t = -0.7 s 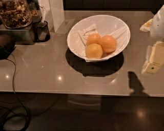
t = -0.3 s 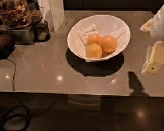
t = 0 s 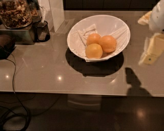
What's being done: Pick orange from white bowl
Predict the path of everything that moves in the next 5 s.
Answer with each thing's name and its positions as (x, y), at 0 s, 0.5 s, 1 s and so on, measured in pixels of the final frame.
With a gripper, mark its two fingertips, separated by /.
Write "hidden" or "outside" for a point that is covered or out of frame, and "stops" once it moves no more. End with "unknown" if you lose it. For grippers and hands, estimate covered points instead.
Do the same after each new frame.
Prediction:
robot gripper: (140, 64)/(138, 22) (132, 51)/(130, 11) (123, 47)/(121, 11) (116, 48)/(113, 16) (112, 48)/(108, 19) (109, 50)/(105, 23) (106, 52)/(103, 27) (103, 50)/(100, 32) (103, 51)/(101, 33) (103, 52)/(101, 35) (105, 54)/(102, 34)

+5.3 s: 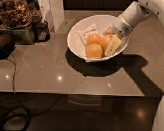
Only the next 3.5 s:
large orange: (108, 44) (107, 44) (107, 44) (106, 44) (107, 43) (108, 40) (112, 39) (119, 50)
robot gripper: (106, 55)/(103, 34) (104, 54)/(102, 37) (103, 51)/(102, 38) (103, 51)/(101, 38) (103, 50)/(102, 36) (104, 48)/(103, 33) (107, 48)/(106, 31) (113, 59)/(114, 40)

